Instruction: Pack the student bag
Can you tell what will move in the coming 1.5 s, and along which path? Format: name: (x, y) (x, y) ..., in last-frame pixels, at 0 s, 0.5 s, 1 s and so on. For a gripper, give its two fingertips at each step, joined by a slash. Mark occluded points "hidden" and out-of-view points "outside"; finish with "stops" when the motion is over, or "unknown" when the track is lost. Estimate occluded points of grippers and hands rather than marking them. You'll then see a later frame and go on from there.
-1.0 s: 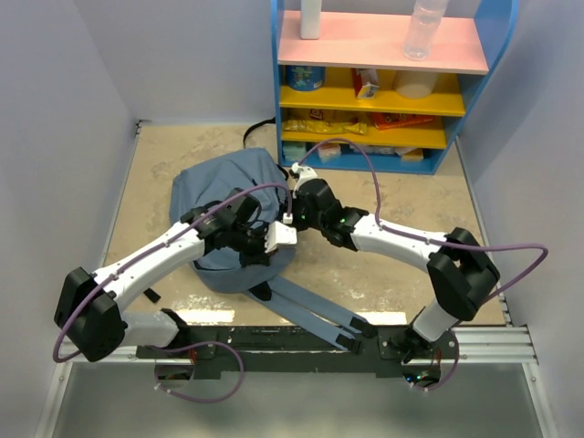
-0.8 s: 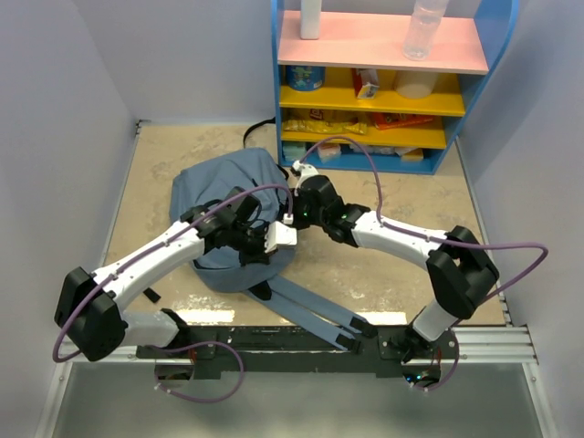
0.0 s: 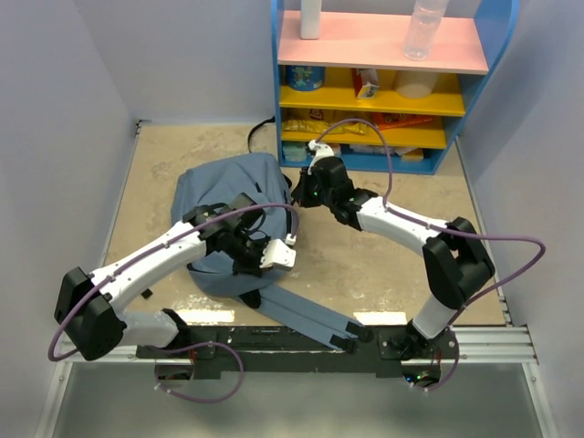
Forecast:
robot's left gripper: (263, 278)/(263, 278) (266, 270)/(264, 276) (271, 202)/(273, 233) (206, 193)/(222, 210)
robot's right gripper: (295, 193)/(295, 193) (281, 185)/(281, 185) (300, 154)/(328, 154) (317, 180)/(345, 177)

